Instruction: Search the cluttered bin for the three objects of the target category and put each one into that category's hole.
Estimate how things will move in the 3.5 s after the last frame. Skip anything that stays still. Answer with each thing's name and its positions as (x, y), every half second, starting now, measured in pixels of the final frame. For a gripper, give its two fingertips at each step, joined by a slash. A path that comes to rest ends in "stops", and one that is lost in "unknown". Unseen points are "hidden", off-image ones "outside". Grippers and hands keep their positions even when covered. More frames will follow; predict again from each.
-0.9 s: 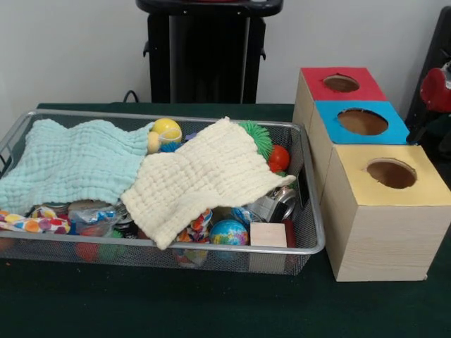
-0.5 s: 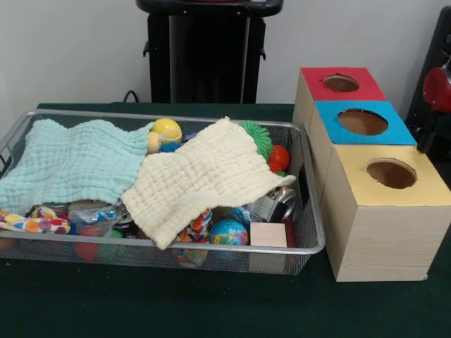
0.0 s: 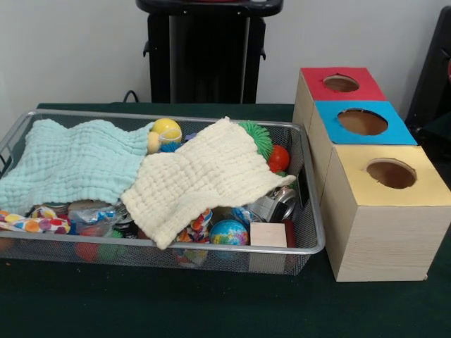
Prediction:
gripper: outside outside outside/(442, 86) (431, 101)/(398, 98) (414, 110)/(382, 107) (390, 116)/(358, 113) (352, 120)/(321, 116) (320, 120)/(290, 116)

